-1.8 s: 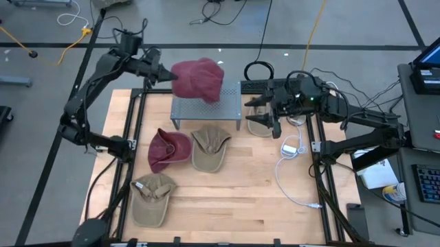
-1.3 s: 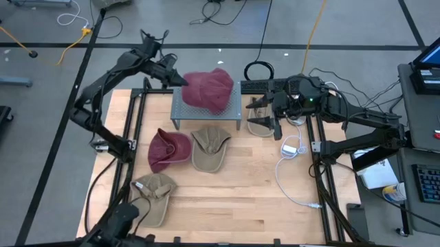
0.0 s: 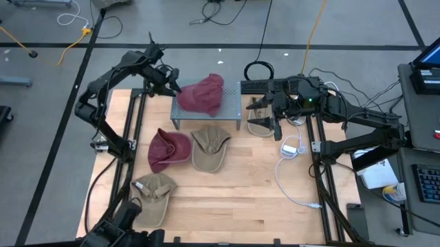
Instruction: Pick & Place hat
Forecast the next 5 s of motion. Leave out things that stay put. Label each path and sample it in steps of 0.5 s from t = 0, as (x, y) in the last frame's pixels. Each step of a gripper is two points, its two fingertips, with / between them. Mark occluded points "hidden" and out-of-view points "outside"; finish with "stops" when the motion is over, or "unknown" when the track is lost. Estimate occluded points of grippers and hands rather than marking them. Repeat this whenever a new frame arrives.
robot's left gripper: (176, 96)/(181, 92) (167, 87)/(172, 84) (171, 74)/(174, 73) (168, 85)/(170, 85) (187, 82)/(192, 81) (206, 80)/(212, 79) (218, 77)/(224, 77) (218, 82)/(225, 82) (221, 82)/(227, 85) (223, 87)/(230, 94) (224, 82)/(234, 92)
robot's right gripper: (247, 121)/(246, 109) (247, 121)/(246, 109) (247, 121)/(246, 109) (247, 121)/(246, 109) (249, 120)/(247, 109) (254, 125)/(251, 113) (261, 132)/(256, 120) (268, 132)/(262, 119) (269, 134)/(263, 121) (269, 134)/(263, 121) (276, 128)/(271, 115)

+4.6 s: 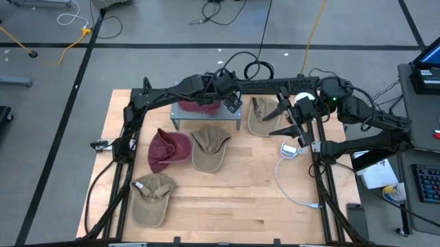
robot's left gripper: (223, 86)/(232, 94) (225, 84)/(234, 94) (220, 88)/(228, 97) (209, 94)/(215, 99) (206, 96)/(210, 99) (207, 97)/(210, 99) (208, 91)/(216, 99) (219, 102)/(228, 110) (219, 118)/(227, 127) (206, 133)/(210, 144) (194, 139)/(196, 153)
robot's right gripper: (270, 134)/(264, 121) (277, 126)/(272, 113) (278, 125)/(273, 112) (275, 126)/(271, 113) (274, 126)/(270, 113) (274, 127)/(270, 114) (274, 127)/(270, 114) (274, 127)/(269, 114) (274, 128)/(269, 115) (268, 127)/(265, 115) (256, 128)/(254, 117)

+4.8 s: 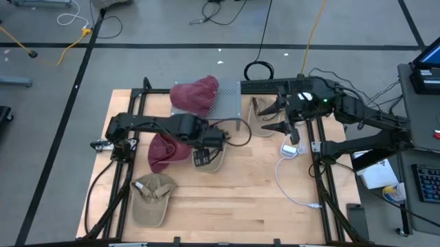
maroon baseball cap: (168, 149) (168, 149) (168, 149) (170, 147) (174, 145) (178, 142) (186, 127) (195, 103) (204, 79) (211, 52) (230, 55)
robot's left gripper: (199, 136)/(202, 149) (185, 144)/(186, 157) (178, 153)/(179, 165) (175, 156)/(176, 165) (175, 159)/(175, 159) (181, 147)/(181, 147) (182, 136)/(182, 136) (184, 114)/(184, 114) (182, 91)/(182, 91) (193, 78)/(193, 78) (213, 81)/(213, 81)
robot's right gripper: (261, 127)/(258, 116) (254, 128)/(252, 118) (254, 127)/(251, 117) (253, 126)/(251, 115) (253, 126)/(251, 115) (253, 126)/(251, 115) (253, 125)/(251, 116) (253, 125)/(251, 116) (252, 122)/(250, 113) (245, 113)/(242, 102) (243, 106)/(240, 94)

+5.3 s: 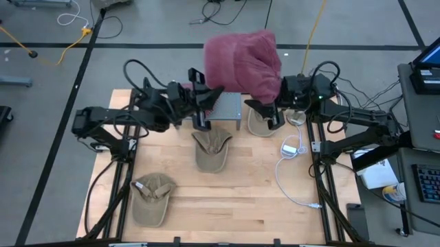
maroon baseball cap: (244, 64) (245, 65) (258, 69) (269, 73) (263, 80) (253, 83) (252, 84) (250, 84) (240, 93) (237, 97) (235, 97)
robot's left gripper: (223, 86)/(223, 86) (225, 87)/(225, 88) (225, 82)/(226, 90) (216, 74)/(212, 81) (220, 82)/(216, 78) (222, 89)/(220, 86) (221, 90)/(221, 90) (219, 90)/(219, 90) (210, 92)/(210, 92) stops
robot's right gripper: (245, 100)/(243, 87) (244, 94)/(244, 92) (253, 93)/(253, 92) (270, 99)/(270, 99) (264, 104)/(264, 103) (254, 106)/(254, 106) (254, 108)/(254, 106) (261, 115)/(260, 111) (277, 125)/(275, 114) (280, 125)/(278, 111) (276, 112)/(275, 105)

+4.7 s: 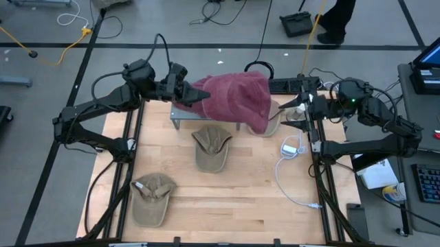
maroon baseball cap: (236, 98) (235, 97) (233, 96) (235, 95) (243, 95) (282, 105) (270, 104) (243, 94) (217, 81) (196, 76) (188, 79)
robot's left gripper: (210, 95)/(210, 95) (211, 93)/(211, 93) (211, 94)/(211, 94) (211, 96)/(211, 96) (211, 98)/(211, 98) (212, 92)/(212, 95) (206, 85)/(204, 92) (180, 76)/(178, 84) (179, 80)/(175, 90) (167, 77)/(163, 86) (172, 81)/(168, 89)
robot's right gripper: (281, 123)/(278, 109) (273, 106)/(273, 104) (261, 105)/(262, 105) (252, 107)/(253, 107) (275, 100)/(275, 100) (294, 86)/(294, 86) (279, 81)/(279, 81) (237, 72)/(237, 72) (213, 56)/(213, 56) (196, 59)/(196, 59) (187, 61)/(187, 61)

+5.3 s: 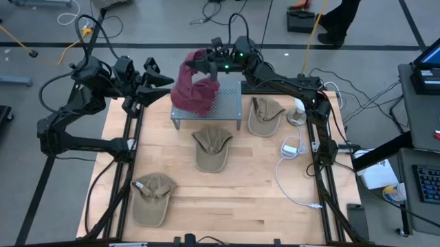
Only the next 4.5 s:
maroon baseball cap: (187, 80) (187, 82) (188, 90) (189, 90) (191, 91) (193, 91) (196, 92) stops
robot's right gripper: (187, 63)/(187, 63) (184, 67)/(184, 67) (178, 76)/(178, 76) (183, 70)/(183, 70) (185, 75)/(185, 75) (187, 78)/(187, 78) (201, 78)/(201, 78) (208, 89)/(209, 88) (210, 82)/(216, 80) (222, 80)/(230, 77)

